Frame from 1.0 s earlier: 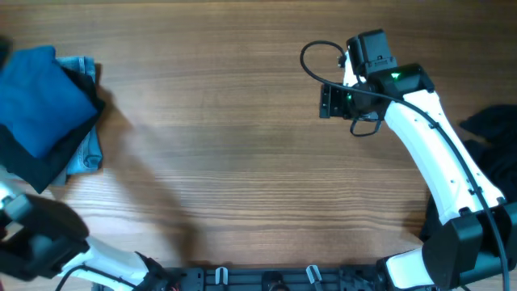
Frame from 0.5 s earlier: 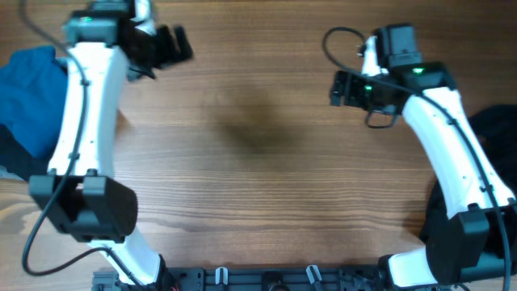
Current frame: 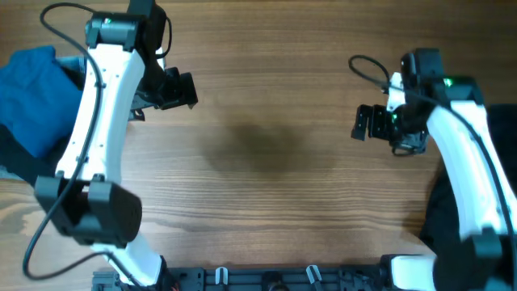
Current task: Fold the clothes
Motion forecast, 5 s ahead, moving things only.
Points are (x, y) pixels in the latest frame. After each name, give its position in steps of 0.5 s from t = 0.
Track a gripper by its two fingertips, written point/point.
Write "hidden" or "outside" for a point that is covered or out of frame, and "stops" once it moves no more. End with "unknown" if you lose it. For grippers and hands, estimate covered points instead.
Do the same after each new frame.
robot's left gripper: (146, 118)/(190, 107) (121, 137)/(169, 128) (114, 201)/(160, 194) (115, 206)/(161, 198) (115, 207)/(161, 198) (115, 207)/(161, 199) (115, 207)/(161, 199) (115, 207)/(161, 199) (112, 206)/(159, 197) (117, 166)/(156, 154) (127, 159)/(164, 151)
robot's right gripper: (353, 134)/(392, 143) (373, 129)/(416, 137) (369, 131)/(410, 140) (370, 132)/(412, 141) (380, 151)/(423, 152) (365, 150)/(405, 148) stops

